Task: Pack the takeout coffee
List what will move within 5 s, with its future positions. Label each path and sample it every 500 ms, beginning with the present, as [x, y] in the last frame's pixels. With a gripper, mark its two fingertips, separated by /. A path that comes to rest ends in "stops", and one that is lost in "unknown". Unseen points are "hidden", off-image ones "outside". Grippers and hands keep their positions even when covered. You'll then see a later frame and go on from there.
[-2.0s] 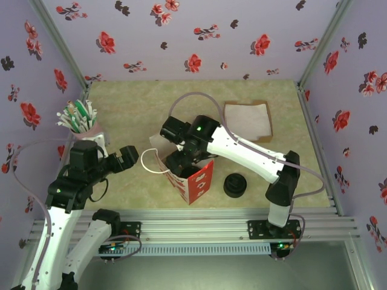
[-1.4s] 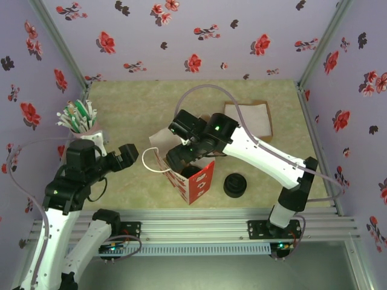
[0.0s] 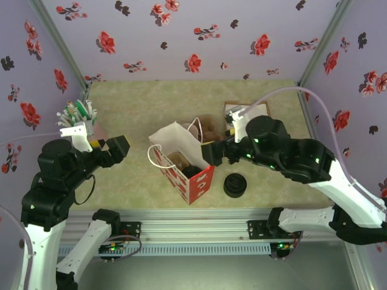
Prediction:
robot's left gripper: [101, 141]/[122, 134] [98, 137]/[120, 131] [99, 118]/[123, 110] [67, 114]/[94, 103] [57, 113]/[74, 104] [66, 113]/[73, 110] [66, 118]/[74, 115] [69, 122]/[73, 121] [65, 122]/[72, 120] [67, 127]/[73, 125] [68, 125]/[70, 125]
robot's right gripper: [202, 146]/[224, 134] [224, 138]/[248, 129] [219, 118]/[243, 116] [212, 108]/[232, 110] [217, 115]/[231, 117] [219, 117]/[231, 119] [219, 117]/[231, 120] stops

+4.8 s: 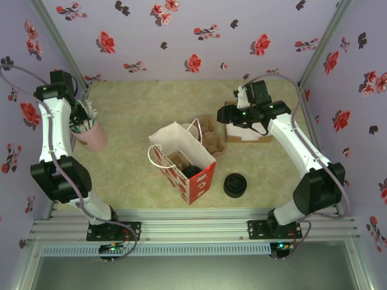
green straw: [82, 118] [82, 118] [80, 115] [88, 102] [97, 89] [111, 90] [135, 111] [149, 126] [162, 136] [173, 140] [172, 146]
robot's left gripper: [67, 126]/[71, 124] [68, 125]/[68, 125] [60, 118]/[60, 118] [44, 108]/[44, 108] [44, 90]/[44, 90] [103, 85]/[103, 85] [111, 114]/[111, 114] [121, 131]/[121, 131] [137, 132]/[137, 132] [160, 126]/[160, 126] [162, 129]/[170, 130]
robot's right gripper: [218, 118]/[229, 121] [218, 119]/[229, 122] [218, 119]/[229, 122] [215, 119]/[230, 122] [219, 116]/[235, 120] [223, 117]/[241, 121] [228, 118]/[246, 122] [229, 121]/[248, 125] [229, 125]/[248, 129] stops

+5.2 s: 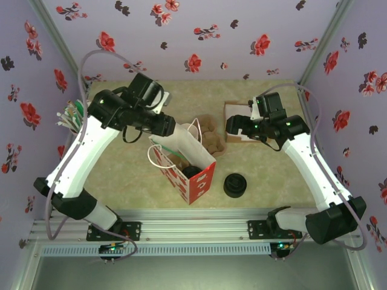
robot's left gripper: [157, 123]/[168, 125] [138, 109]/[163, 109] [151, 102]/[170, 97] [168, 103]/[185, 98] [171, 104]/[189, 100] [172, 104]/[189, 100] [173, 103]/[190, 99] stops
robot's right gripper: [228, 127]/[247, 132] [232, 127]/[252, 131] [240, 126]/[254, 128] [243, 121]/[251, 122] [243, 122]/[250, 123] [244, 124]/[248, 124] [242, 123]/[250, 124] [241, 124]/[250, 125] [242, 124]/[248, 124] [244, 122]/[249, 122] [246, 121]/[248, 121]

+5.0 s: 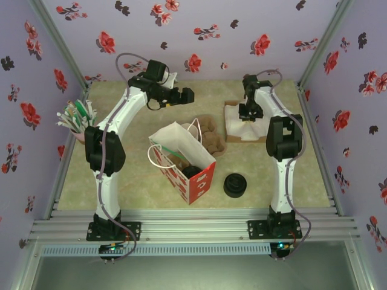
white napkin: [247, 121] [249, 103] [239, 83] [200, 94] [179, 112] [182, 122] [181, 127] [178, 135] [178, 133] [178, 137] [180, 146]
robot's left gripper: [175, 103]/[192, 99] [165, 91]/[184, 90] [171, 85]/[192, 96] [170, 89]/[191, 106] [169, 103]/[185, 128] [170, 107]/[185, 133] [173, 117]/[180, 129] [175, 125]/[175, 126] [172, 124]/[173, 124] [172, 127]/[172, 127] [176, 134]/[176, 134]
robot's right gripper: [246, 121]/[248, 121] [253, 104]/[253, 104] [245, 86]/[245, 87] [207, 93]/[207, 93] [186, 114]/[186, 114] [175, 126]/[176, 126] [170, 127]/[170, 127] [171, 123]/[179, 117] [206, 109]/[226, 105] [212, 116]/[233, 113] [217, 121]/[238, 119]

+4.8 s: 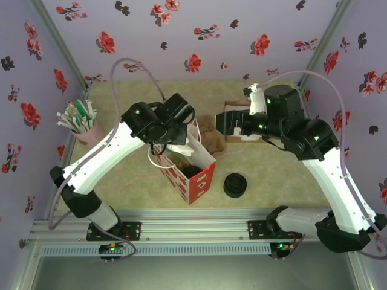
red paper bag: [183, 164] [183, 164] [183, 164] [183, 164] [183, 164] [183, 164] [184, 160] [184, 156] [177, 156] [172, 155] [172, 155]
green straw: [170, 150] [170, 150] [170, 150] [170, 150] [170, 150] [170, 150] [170, 145] hidden hidden [167, 135] [167, 135]
white napkin: [180, 144] [181, 149] [183, 158] [184, 161] [184, 161] [184, 161] [184, 158] [184, 152] [179, 153] [174, 155] [174, 155]
stack of paper cups: [189, 137] [189, 137] [189, 137] [189, 137] [189, 137] [189, 137] [193, 135] [197, 134] stops
robot's left gripper: [175, 133]/[175, 133] [173, 137]/[178, 138] [170, 132]/[181, 133] [150, 121]/[178, 123] [99, 147]/[124, 140] [129, 166]/[143, 161] [145, 151]/[156, 145] [149, 138]/[159, 132] [137, 136]/[148, 128] [115, 145]/[133, 132] [104, 146]/[126, 140]
robot's right gripper: [216, 120]/[237, 117] [217, 121]/[238, 119] [218, 121]/[239, 119] [217, 130]/[238, 128] [221, 147]/[242, 146] [221, 153]/[242, 154] [219, 155]/[240, 156] [216, 155]/[236, 156] [218, 152]/[240, 153] [250, 132]/[275, 134] [275, 137]/[298, 145]

